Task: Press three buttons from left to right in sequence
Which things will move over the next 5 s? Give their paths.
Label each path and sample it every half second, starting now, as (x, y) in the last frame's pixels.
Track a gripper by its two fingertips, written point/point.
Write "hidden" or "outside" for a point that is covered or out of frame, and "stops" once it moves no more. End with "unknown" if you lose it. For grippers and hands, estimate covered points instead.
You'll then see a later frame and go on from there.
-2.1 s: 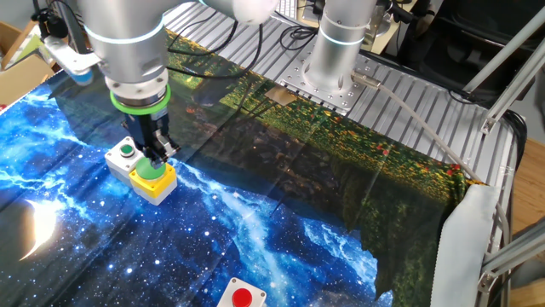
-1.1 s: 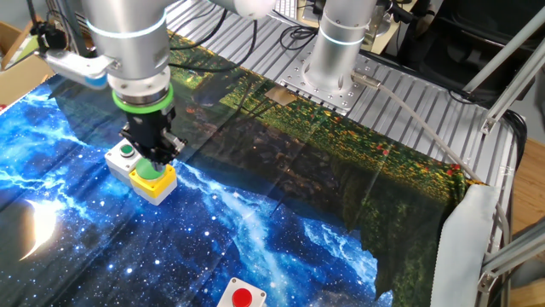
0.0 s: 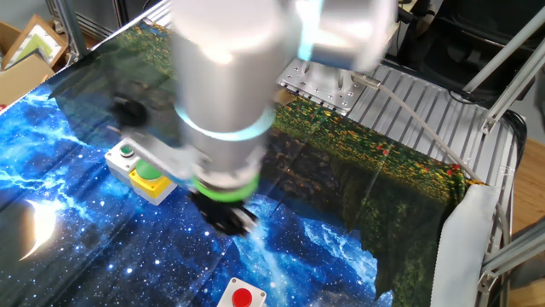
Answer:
black two-finger gripper: (227, 233)/(232, 235) (236, 255)/(240, 257) (250, 257)/(255, 258) (246, 255)/(251, 257) (241, 253)/(246, 255) (229, 251)/(233, 252) stops

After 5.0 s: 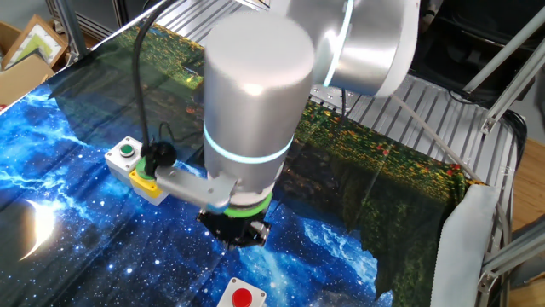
black two-finger gripper: (227, 248)/(232, 249) (244, 273)/(249, 275) (252, 283)/(256, 285) (252, 284)/(256, 286) (252, 284)/(256, 287) (252, 283)/(256, 285) (251, 283)/(255, 285) (249, 286)/(253, 288) (237, 304)/(241, 305) (239, 297)/(244, 299) (238, 302)/(242, 304)

